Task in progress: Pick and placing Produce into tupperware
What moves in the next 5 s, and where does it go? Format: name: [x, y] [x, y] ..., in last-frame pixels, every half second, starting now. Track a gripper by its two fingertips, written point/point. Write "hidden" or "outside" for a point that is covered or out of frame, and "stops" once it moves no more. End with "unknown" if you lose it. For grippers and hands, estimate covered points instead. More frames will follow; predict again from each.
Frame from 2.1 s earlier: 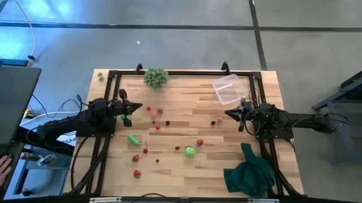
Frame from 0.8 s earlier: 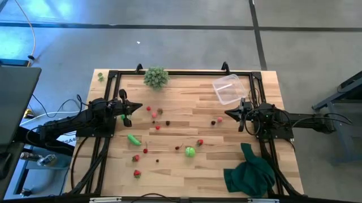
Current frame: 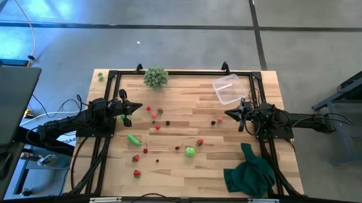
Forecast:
clear plastic container: [229, 89] [229, 89] [229, 89] [229, 89] [229, 89] [229, 89] [225, 92] [214, 97] [201, 104] [195, 109] [191, 113]
robot's left gripper: [143, 105]/[143, 105] [142, 102]/[142, 102] [123, 92]/[123, 92] [137, 94]/[137, 94] [158, 96]/[158, 96] [157, 99]/[157, 99] [155, 107]/[155, 107] stops
robot's right gripper: [224, 112]/[224, 112] [224, 111]/[224, 111] [234, 91]/[234, 91] [243, 78]/[243, 78] [233, 83]/[233, 83] [222, 92]/[222, 92] [217, 99]/[217, 99] [201, 106]/[201, 106] [190, 112]/[190, 112] [181, 124]/[181, 124] [187, 129]/[187, 129]

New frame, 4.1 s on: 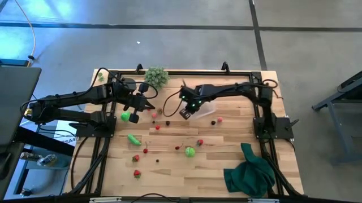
clear plastic container: [199, 105] [195, 109] [191, 114] [188, 117] stops
robot's left gripper: [155, 109]/[155, 109] [155, 108]/[155, 108] [155, 108]/[155, 108] [154, 109]/[154, 109] [148, 106]/[148, 106] [145, 103]/[145, 103] stops
robot's right gripper: [188, 113]/[188, 113] [181, 126]/[181, 126] [187, 130]/[187, 130] [188, 120]/[188, 120] [199, 96]/[200, 95] [221, 105]/[222, 103] [225, 119]/[226, 118] [222, 118]/[225, 115] [220, 119]/[223, 116] [219, 123]/[222, 120] [218, 124]/[220, 120]

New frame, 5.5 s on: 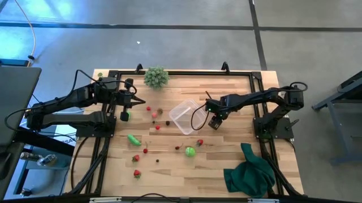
robot's right gripper: [215, 122]/[218, 118] [216, 122]/[219, 119] [217, 122]/[218, 119] [217, 117]/[219, 115] [193, 101]/[195, 99] [188, 116]/[190, 114] [188, 118]/[189, 115] [187, 118]/[189, 114] [190, 107]/[191, 102] [221, 97]/[224, 93] [225, 111]/[230, 109]

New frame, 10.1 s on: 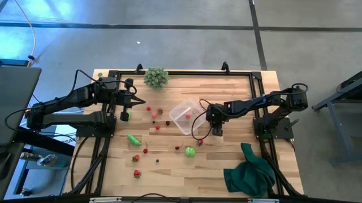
robot's right gripper: [212, 127]/[213, 124] [213, 124]/[213, 121] [193, 109]/[193, 105] [184, 109]/[185, 106] [186, 113]/[186, 109] [186, 114]/[187, 111] [186, 114]/[187, 111] [186, 115]/[187, 111] [185, 115]/[186, 110] [197, 104]/[198, 98] [215, 137]/[215, 131]

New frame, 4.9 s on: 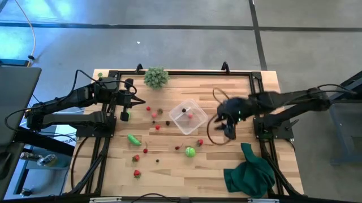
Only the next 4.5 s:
robot's right gripper: [215, 130]/[215, 124] [208, 143]/[207, 137] [208, 142]/[205, 137] [205, 140]/[202, 135] [204, 142]/[200, 137] [202, 144]/[198, 139] stops

